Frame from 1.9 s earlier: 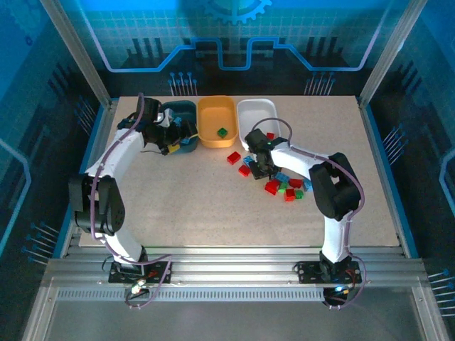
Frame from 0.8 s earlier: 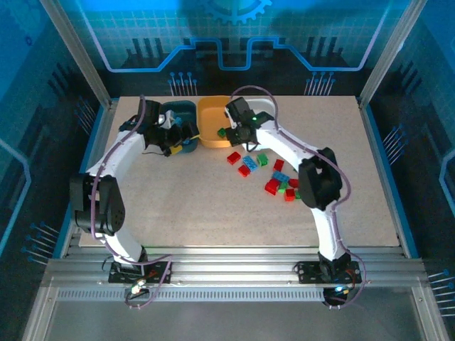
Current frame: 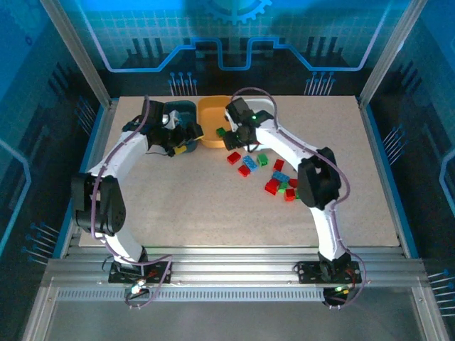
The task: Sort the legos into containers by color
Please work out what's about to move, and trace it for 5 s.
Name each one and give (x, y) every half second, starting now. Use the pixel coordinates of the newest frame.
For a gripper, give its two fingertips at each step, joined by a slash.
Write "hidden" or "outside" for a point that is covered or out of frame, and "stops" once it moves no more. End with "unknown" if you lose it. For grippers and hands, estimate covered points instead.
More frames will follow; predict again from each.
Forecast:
red lego brick: (271, 188) hidden hidden hidden hidden (257, 184) hidden hidden hidden (269, 134) (269, 134)
robot's left gripper: (186, 148)/(202, 136) (192, 149)/(208, 138) (197, 152)/(214, 142) (198, 153)/(215, 143) (198, 153)/(215, 143) (198, 153)/(215, 143) (198, 153)/(216, 143) (202, 156)/(220, 147) (212, 165)/(231, 158) (215, 162)/(235, 155) (216, 160)/(236, 155)
robot's right gripper: (229, 145)/(241, 140) (250, 182)/(261, 177) (261, 192)/(278, 187) (258, 195)/(274, 193) (249, 183)/(265, 181) (248, 181)/(254, 180) (259, 148)/(265, 147) (256, 135)/(268, 135) (262, 142)/(274, 142) (261, 184)/(274, 181) (268, 185)/(275, 183)

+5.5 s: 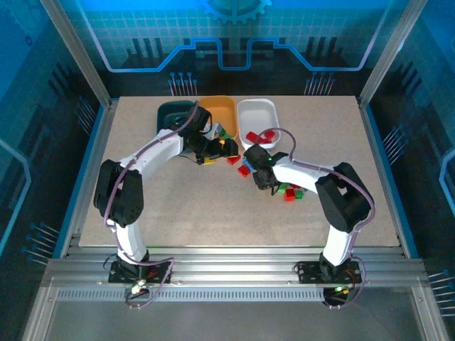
green lego brick: hidden hidden hidden hidden hidden (262, 160) hidden hidden hidden (230, 133) (230, 134)
robot's left gripper: (216, 161)/(236, 156) (215, 162)/(235, 156) (211, 160)/(231, 154) (198, 155)/(217, 145) (204, 157)/(223, 148) (189, 150)/(207, 138) (189, 149)/(207, 138) (188, 149)/(206, 137) (189, 149)/(207, 138) (190, 150)/(208, 138) (210, 160)/(230, 153)
robot's right gripper: (266, 182)/(274, 179) (264, 177)/(269, 176) (263, 168)/(268, 166) (263, 126)/(269, 126) (263, 132)/(274, 132) (260, 159)/(273, 158) (259, 162)/(270, 161) (260, 163)/(266, 162) (238, 130)/(245, 130) (224, 127)/(236, 125) (256, 144)/(270, 142)

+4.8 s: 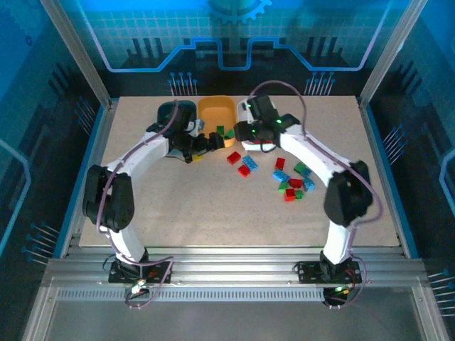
red lego brick: (289, 195) (289, 195) (288, 196) (288, 197) hidden hidden (261, 127) (261, 127) (261, 127) (261, 127) hidden
red lego brick: (279, 164) (279, 164) hidden hidden (279, 164) (279, 164) hidden hidden hidden hidden (250, 122)
robot's left gripper: (203, 156)/(222, 148) (230, 172)/(251, 169) (229, 178)/(250, 174) (218, 176)/(239, 172) (201, 149)/(220, 141) (207, 147)/(223, 136) (216, 148)/(232, 137) (218, 148)/(234, 138) (218, 150)/(235, 141) (215, 151)/(232, 142) (214, 150)/(231, 142)
robot's right gripper: (239, 132)/(252, 130) (275, 174)/(287, 173) (282, 195)/(297, 194) (282, 189)/(289, 189) (261, 132)/(268, 132) (262, 142)/(277, 142) (267, 165)/(283, 167) (272, 165)/(281, 166) (278, 157)/(284, 159) (268, 129)/(275, 130) (259, 126)/(273, 127)

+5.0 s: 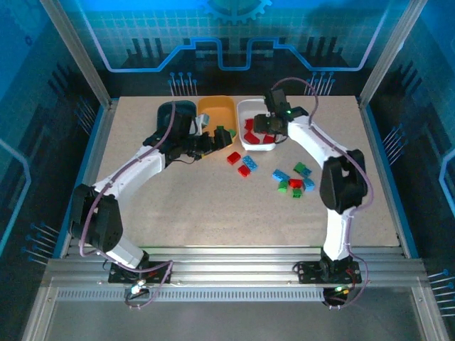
red lego brick: (244, 170) hidden hidden hidden hidden hidden (238, 175) (227, 180) (206, 188) stops
robot's left gripper: (214, 150)/(231, 142) (210, 150)/(228, 142) (208, 149)/(226, 141) (210, 152)/(228, 145) (214, 154)/(231, 148) (202, 149)/(221, 140) (202, 148)/(221, 139) (202, 148)/(221, 139) (199, 146)/(217, 137) (168, 138)/(183, 122) (164, 138)/(177, 122)
robot's right gripper: (258, 126)/(273, 126) (236, 165)/(249, 161) (236, 170)/(249, 165) (235, 173)/(247, 169) (237, 180)/(250, 175) (242, 178)/(251, 174) (250, 171)/(260, 169) (245, 169)/(257, 165) (248, 164)/(254, 162) (200, 142)/(206, 140) (185, 139)/(190, 137)

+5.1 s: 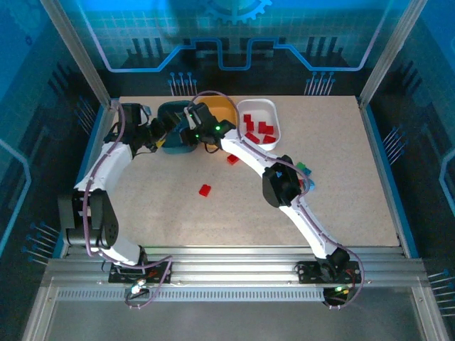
red lego brick: (205, 190) (205, 190) (205, 190) hidden hidden hidden hidden hidden hidden (252, 129) (252, 129)
robot's left gripper: (164, 138)/(178, 122) (165, 138)/(179, 121) (163, 140)/(175, 121) (167, 183)/(179, 166) (156, 188)/(169, 170) (154, 188)/(167, 170) (155, 186)/(168, 168) (186, 188)/(200, 173) (204, 177)/(222, 167) (216, 164)/(236, 168) (223, 159)/(241, 166)
robot's right gripper: (184, 137)/(189, 135) (186, 140)/(200, 135) (196, 190)/(215, 184) (197, 203)/(214, 197) (190, 191)/(206, 187) (194, 187)/(204, 183) (196, 184)/(203, 182) (229, 144)/(237, 143) (250, 122)/(264, 121) (267, 140)/(283, 142) (284, 156)/(301, 159)

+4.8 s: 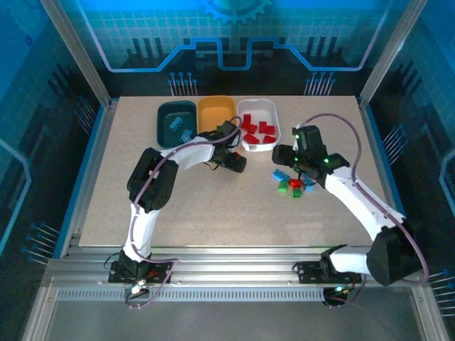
robot's left gripper: (220, 160)/(239, 167) (226, 157)/(240, 164) (229, 158)/(236, 162) (241, 168)/(246, 172) (257, 121)/(263, 124) (248, 131)/(267, 137) (230, 135)/(253, 139) (192, 181)/(213, 177) (182, 180)/(202, 174) (161, 187)/(180, 174) (164, 200)/(175, 182)
robot's right gripper: (277, 153)/(295, 155) (286, 158)/(303, 161) (287, 163)/(304, 166) (290, 164)/(306, 168) (294, 169)/(310, 173) (293, 169)/(310, 174) (289, 179)/(306, 184) (292, 189)/(305, 192) (293, 194)/(302, 196) (267, 173)/(275, 173) (207, 140)/(213, 138)

